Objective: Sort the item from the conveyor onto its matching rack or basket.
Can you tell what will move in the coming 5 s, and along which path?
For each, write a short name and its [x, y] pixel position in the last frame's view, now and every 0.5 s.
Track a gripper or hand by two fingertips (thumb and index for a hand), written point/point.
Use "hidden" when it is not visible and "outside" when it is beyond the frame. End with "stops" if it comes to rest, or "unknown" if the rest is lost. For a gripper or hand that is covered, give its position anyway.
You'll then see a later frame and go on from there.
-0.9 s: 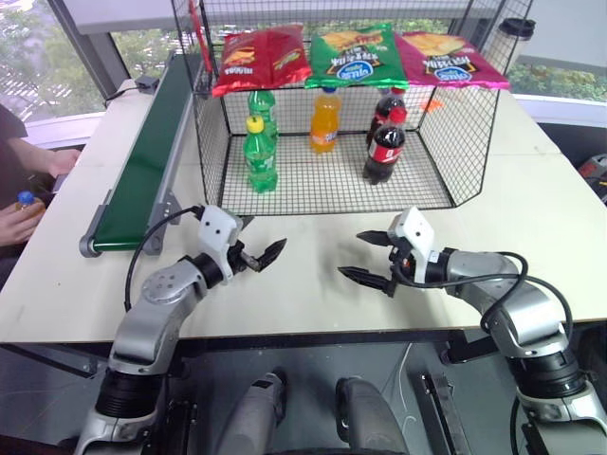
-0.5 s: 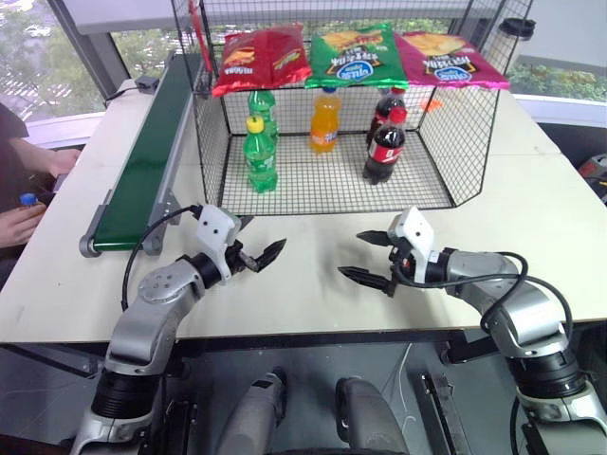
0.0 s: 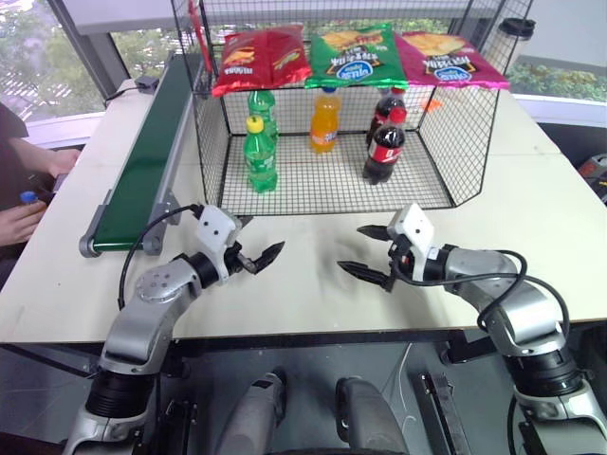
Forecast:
orange soda bottle with blue cap: [32, 214] [25, 184] [128, 67] [161, 53] [154, 74] [142, 96] [127, 125] [108, 161] [100, 194] [197, 201] [278, 211]
left gripper: [254, 216]/[285, 241] [254, 216]/[285, 242] [254, 216]/[285, 242] [255, 215]/[286, 241] [198, 202]/[238, 223] [117, 187]/[166, 200] [71, 202]/[122, 205] [87, 198]/[136, 204] [102, 198]/[147, 204] [195, 204]/[234, 221] [270, 215]/[306, 239]
right gripper: [356, 229]/[337, 263] [356, 225]/[335, 258] [356, 223]/[336, 255] [353, 224]/[333, 256] [341, 210]/[322, 245] [328, 194]/[310, 233] [321, 192]/[303, 232] [321, 192]/[303, 233] [322, 192]/[304, 233] [324, 188]/[305, 230] [317, 187]/[299, 230]
hand on the left: [25, 204]/[46, 204] [18, 165]/[34, 171] [113, 41]/[131, 37] [145, 27]/[165, 22] outside outside outside outside outside outside outside

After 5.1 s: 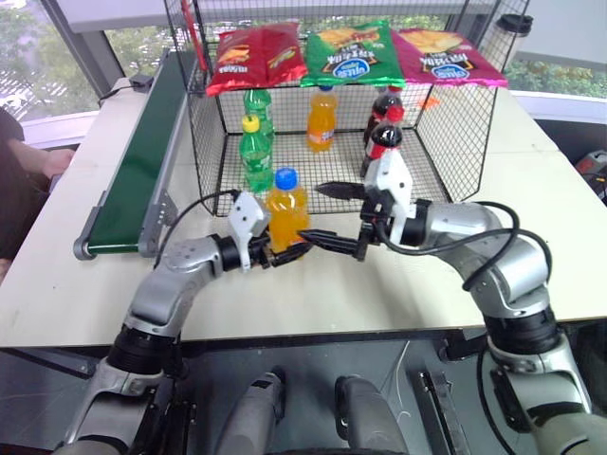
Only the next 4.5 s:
orange soda bottle with blue cap: [287, 214] [306, 212] [306, 215] [303, 216] [307, 216] [321, 200] [333, 152] [329, 155] stops
left gripper: [279, 219]/[314, 244] [296, 222]/[330, 246] [294, 224]/[330, 249] [291, 224]/[329, 248] [296, 217]/[332, 250] [283, 224]/[307, 256] [251, 206]/[286, 225] [250, 209]/[288, 228] stops
right gripper: [313, 188]/[296, 232] [302, 182]/[283, 229] [303, 185]/[285, 232] [302, 190]/[287, 225] [305, 190]/[291, 224] [318, 176]/[303, 203] [343, 134]/[319, 146] [339, 136]/[314, 146] [345, 136]/[316, 148] [355, 137]/[324, 154]

